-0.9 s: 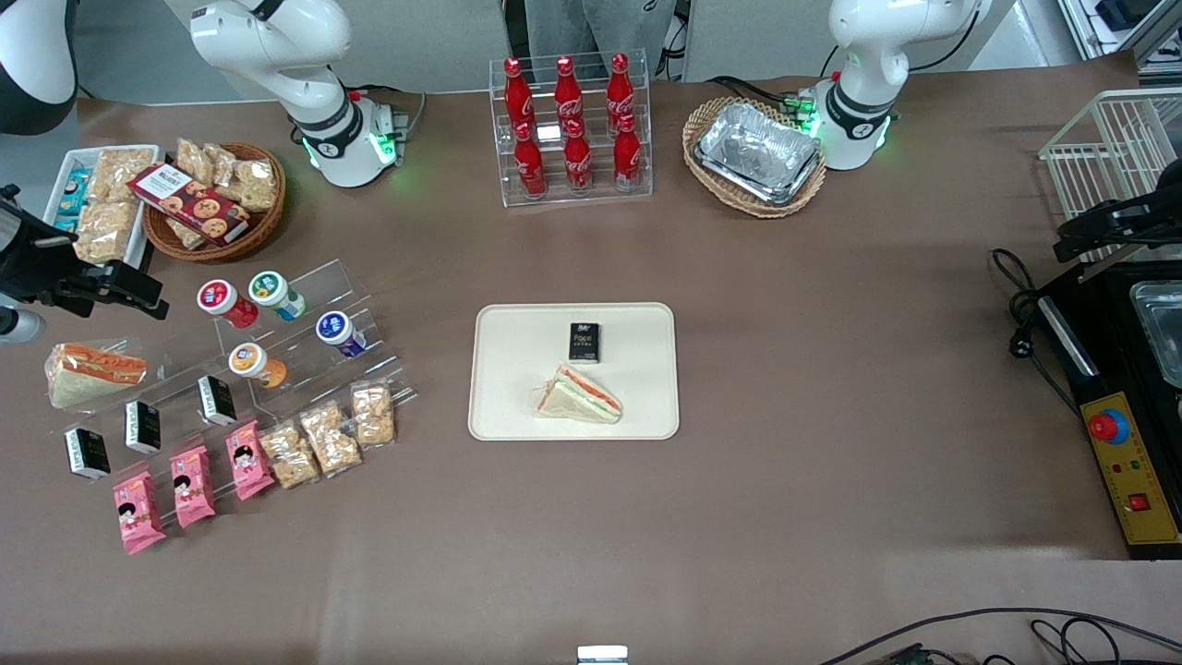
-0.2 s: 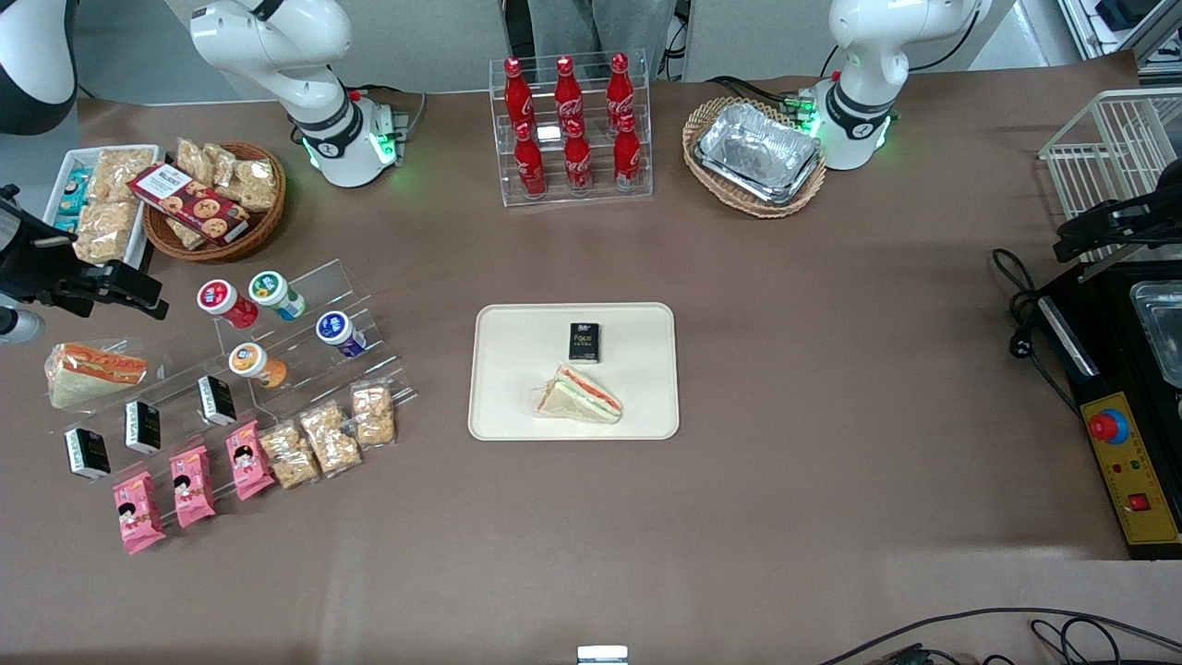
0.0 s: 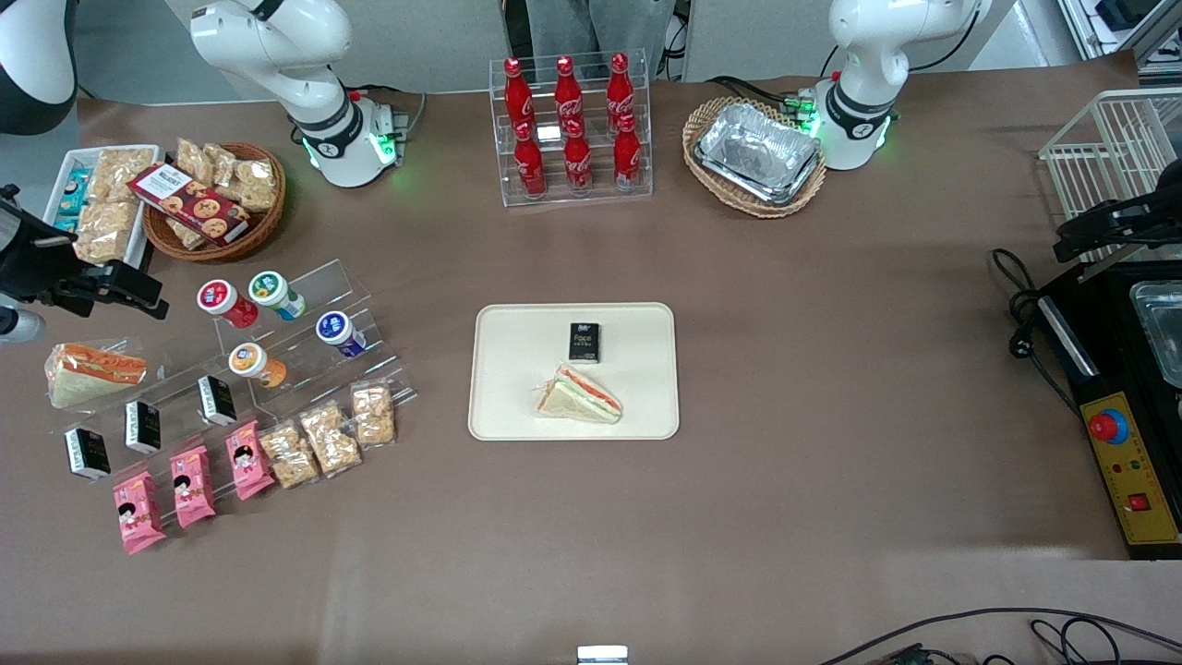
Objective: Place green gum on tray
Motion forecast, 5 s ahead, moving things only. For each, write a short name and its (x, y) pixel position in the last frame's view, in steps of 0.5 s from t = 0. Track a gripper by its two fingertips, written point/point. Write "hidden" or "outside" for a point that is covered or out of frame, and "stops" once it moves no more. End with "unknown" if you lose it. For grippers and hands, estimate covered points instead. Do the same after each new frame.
green-lidded gum bottle: (277, 294) (277, 294) (277, 294) (277, 294) (277, 294) (277, 294) (277, 294) (277, 294) (277, 294) (265, 294) (259, 276)
gripper: (97, 310)/(165, 312) (106, 294)/(171, 296) (153, 257)/(214, 256) (172, 249)/(231, 247) (201, 269)/(258, 267) (227, 285)/(280, 283) (242, 291)/(293, 289) (251, 290)/(300, 289) (262, 293)/(296, 292) (257, 293)/(289, 292) (199, 265)/(236, 264)

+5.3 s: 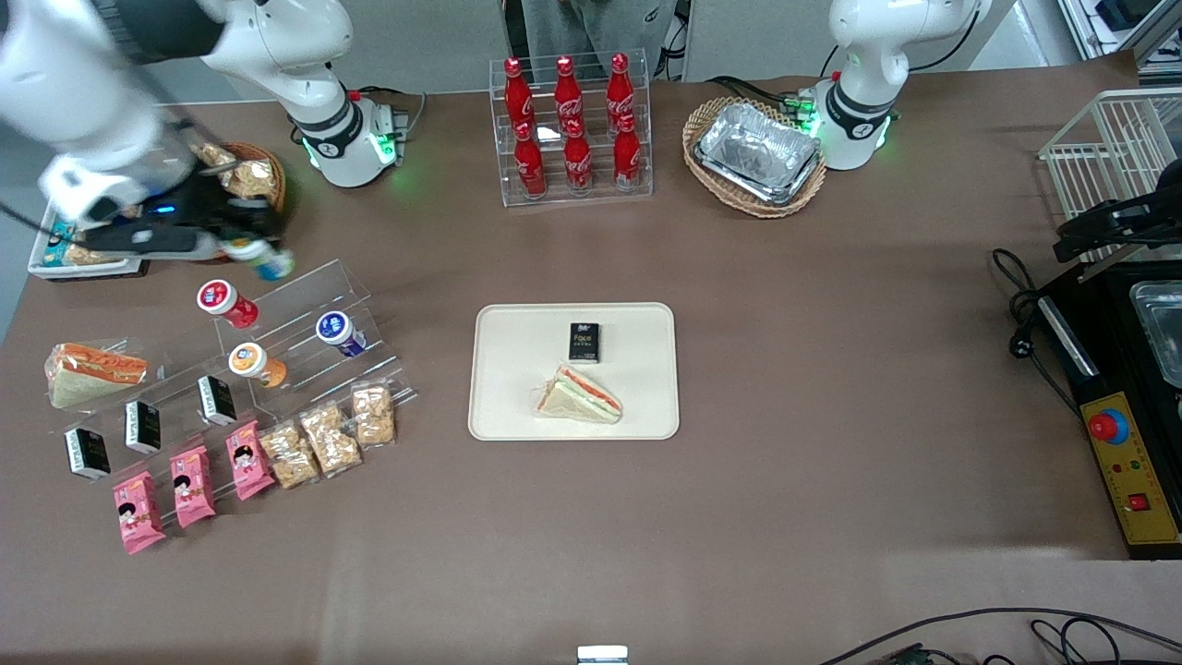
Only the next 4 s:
green-lidded gum bottle: (262, 257) (346, 282) (430, 306) (513, 331) (516, 337) stops
gripper: (238, 244)/(277, 244) (389, 242)/(425, 246) (467, 297)/(499, 301) (503, 319)/(532, 324) (504, 340)/(533, 344) (494, 338)/(539, 345) (454, 333)/(503, 344) (296, 317)/(359, 323) (127, 330)/(194, 327)

